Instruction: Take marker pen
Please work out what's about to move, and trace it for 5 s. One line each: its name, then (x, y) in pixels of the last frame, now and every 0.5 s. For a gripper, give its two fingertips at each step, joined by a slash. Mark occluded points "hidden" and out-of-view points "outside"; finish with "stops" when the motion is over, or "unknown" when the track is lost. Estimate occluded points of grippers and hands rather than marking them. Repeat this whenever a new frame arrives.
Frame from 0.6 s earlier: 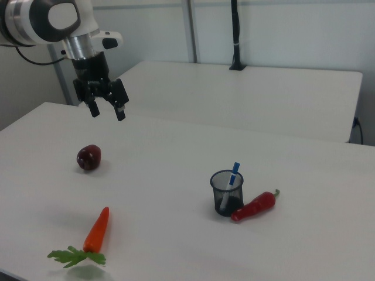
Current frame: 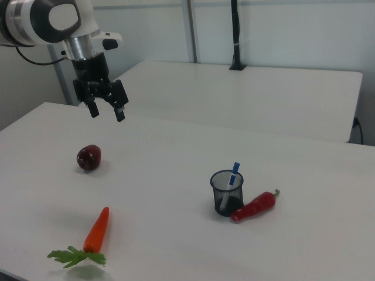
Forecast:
blue and white marker pen: (230, 187) (230, 187) (230, 187) (230, 187) (230, 187) (230, 186) (231, 185) (231, 165) (226, 143) (201, 135) (163, 141)
gripper: (122, 121)/(98, 117) (144, 126)/(120, 121) (198, 142)/(174, 135) (234, 153)/(211, 145) (246, 169)/(225, 162) (243, 171)/(234, 167) (240, 169)/(235, 167) (241, 151)/(236, 150) (238, 121)/(233, 120) (209, 113)/(204, 111) (167, 124)/(163, 122)

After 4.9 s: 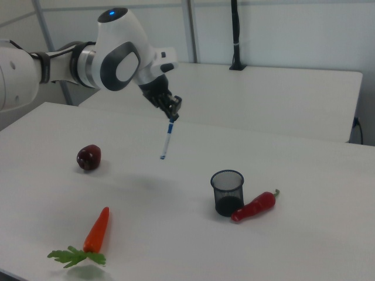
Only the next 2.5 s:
blue and white marker pen: (168, 136) (150, 156) (133, 177) (127, 188) stops
gripper: (177, 119)/(173, 118) (143, 140)/(139, 139) (136, 167)/(132, 166) (140, 170)/(133, 168) (146, 165)/(126, 159) (140, 143)/(118, 138)

